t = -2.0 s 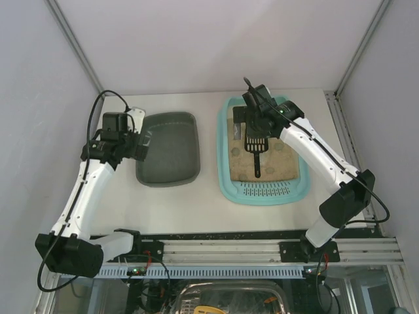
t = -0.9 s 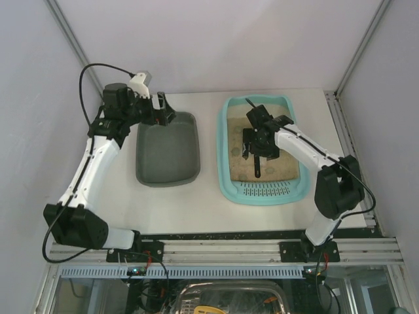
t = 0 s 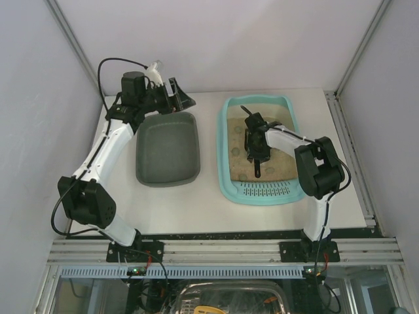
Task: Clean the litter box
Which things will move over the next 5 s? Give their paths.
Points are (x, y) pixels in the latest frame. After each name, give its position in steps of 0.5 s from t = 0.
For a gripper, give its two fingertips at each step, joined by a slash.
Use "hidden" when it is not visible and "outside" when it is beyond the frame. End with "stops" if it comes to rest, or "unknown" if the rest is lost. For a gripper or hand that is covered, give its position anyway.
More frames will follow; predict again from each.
black slotted litter scoop: (257, 148) (259, 147) (251, 132) (237, 123) (225, 123) (226, 126) (227, 122) (224, 119) (221, 117) (218, 115) (218, 115)
robot's left gripper: (180, 105)/(195, 102) (187, 114)/(203, 111) (201, 110)/(215, 109) (210, 114)/(225, 114) (213, 112)/(224, 113) (221, 116)/(222, 116) (221, 112)/(222, 111) (218, 106)/(219, 106) (210, 105)/(211, 105) stops
robot's right gripper: (252, 162)/(260, 162) (260, 160)/(262, 160) (255, 141)/(258, 141) (241, 140)/(244, 139) (229, 140)/(232, 139) (220, 145)/(238, 141) (224, 141)/(231, 142) (224, 146)/(230, 147) (224, 140)/(233, 144) (223, 134)/(228, 138) (222, 139)/(223, 140)

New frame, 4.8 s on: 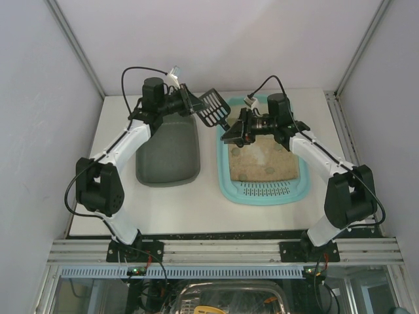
black slotted litter scoop: (218, 114) (218, 116) (252, 130) (251, 137) (246, 144) (243, 149) (258, 140) (258, 144) (262, 143) (261, 139) (258, 136)
grey-green litter clump: (235, 152) (235, 152) (235, 152) (234, 151) (234, 149) (233, 148) (248, 135) (247, 137) (255, 143) (256, 138) (253, 136)
robot's left gripper: (208, 106)/(209, 106) (204, 109)/(211, 105) (183, 96)/(199, 89) (195, 115)/(211, 106) (195, 118)/(212, 109) (190, 120)/(208, 113) (174, 129)/(193, 124) (163, 138)/(183, 135) (161, 138)/(182, 135) stops
robot's right gripper: (222, 138)/(224, 141) (223, 139)/(224, 140) (249, 149)/(251, 150) (262, 169)/(264, 169) (252, 171)/(254, 172) (240, 170)/(242, 170) (252, 162)/(253, 163) (251, 167)/(252, 168) (255, 164)/(255, 165) (254, 158)/(253, 159) (251, 154)/(250, 155)

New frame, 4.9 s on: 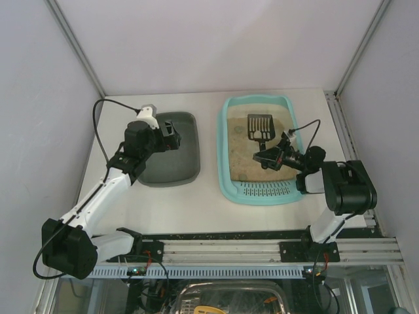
black slotted litter scoop: (262, 135) (236, 138) (210, 140) (184, 143) (213, 122) (248, 123) (257, 138) (251, 136) (246, 134) (246, 137) (252, 136)
grey-green litter clump: (257, 135) (228, 141) (199, 146) (170, 152) (162, 159) stops
robot's left gripper: (159, 137)/(180, 135) (151, 139)/(172, 136) (105, 130)/(125, 118) (104, 129)/(124, 117) (121, 134)/(141, 125) (183, 124)/(201, 116) (206, 123)/(221, 113) (191, 117)/(209, 109) (175, 124)/(194, 119) (157, 130)/(177, 124) (155, 138)/(176, 133)
robot's right gripper: (253, 155)/(253, 156) (248, 155)/(248, 157) (215, 146)/(216, 146) (194, 164)/(196, 163) (207, 159)/(209, 157) (266, 142)/(268, 143) (255, 158)/(257, 158) (249, 159)/(250, 159) (233, 157)/(234, 157) (237, 159)/(238, 159) (240, 158)/(240, 159)

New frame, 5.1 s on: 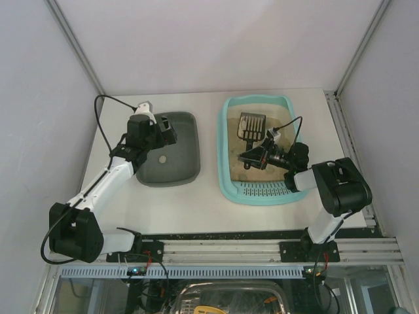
black slotted litter scoop: (251, 134) (251, 134) (258, 132) (259, 131) (251, 132) (228, 136) (201, 140) (185, 145) (232, 139) (268, 139) (271, 139)
grey-green litter clump: (243, 126) (244, 133) (251, 131) (253, 130) (254, 125) hidden hidden (179, 168) (171, 175) (166, 181) (166, 181)
robot's left gripper: (155, 138)/(176, 133) (155, 138)/(176, 133) (155, 138)/(175, 133) (155, 139)/(175, 134) (153, 138)/(174, 133) (136, 134)/(158, 131) (116, 127)/(137, 122) (116, 135)/(137, 129) (124, 133)/(145, 128) (150, 115)/(172, 114) (156, 123)/(178, 119)
robot's right gripper: (238, 156)/(238, 157) (240, 157)/(239, 158) (249, 152)/(249, 153) (242, 154)/(242, 155) (247, 148)/(246, 150) (229, 160)/(229, 161) (202, 165)/(204, 165) (203, 165)/(205, 163) (211, 152)/(213, 151) (273, 172)/(275, 172) (272, 157)/(274, 157)

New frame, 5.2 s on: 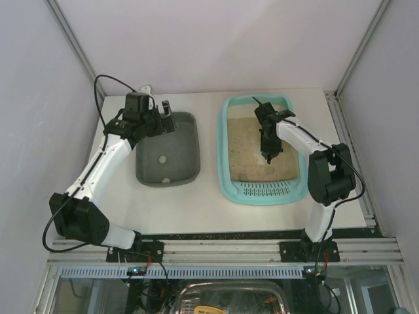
black slotted litter scoop: (268, 135) (264, 126) (264, 127) (254, 129) (250, 131) (253, 132) (256, 133) (260, 133) (264, 133) (247, 134) (255, 131)
grey-green litter clump: hidden hidden hidden hidden hidden hidden hidden (253, 126) (258, 127) (243, 134) (253, 132)
robot's left gripper: (154, 131)/(176, 125) (150, 145)/(170, 140) (148, 142)/(168, 136) (147, 139)/(168, 133) (147, 139)/(168, 134) (146, 142)/(167, 137) (146, 144)/(167, 139) (144, 141)/(165, 136) (140, 139)/(163, 136) stops
robot's right gripper: (269, 158)/(271, 158) (269, 147)/(271, 147) (264, 149)/(266, 149) (250, 156)/(252, 156) (240, 155)/(242, 155) (237, 159)/(239, 160) (237, 161)/(238, 162) (249, 157)/(250, 158) (250, 155)/(250, 156) (239, 156)/(238, 157) (245, 151)/(245, 152)

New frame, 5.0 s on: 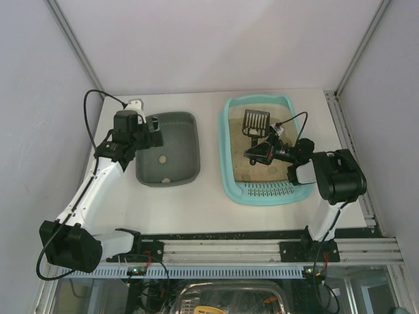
black slotted litter scoop: (255, 131) (252, 128) (259, 126) (266, 124) (267, 124) (255, 126) (223, 126) (204, 138) (185, 150) (188, 143) (245, 118)
grey-green litter clump: (253, 132) (248, 129) (254, 127) (259, 125) (260, 124) (252, 125) (229, 118) hidden hidden (181, 160) (184, 157)
robot's left gripper: (138, 139)/(161, 136) (138, 139)/(161, 136) (139, 139)/(162, 136) (141, 139)/(163, 137) (140, 138)/(163, 137) (140, 139)/(162, 137) (130, 140)/(152, 136) (107, 146)/(129, 138) (97, 146)/(120, 137) (103, 147)/(126, 140) (127, 143)/(151, 141)
robot's right gripper: (244, 152)/(244, 153) (242, 150)/(242, 151) (243, 156)/(243, 157) (242, 156)/(243, 156) (249, 150)/(249, 150) (242, 147)/(241, 148) (216, 150)/(216, 151) (185, 150)/(186, 150) (199, 171)/(201, 170) (206, 161)/(207, 159) (251, 142)/(253, 141)

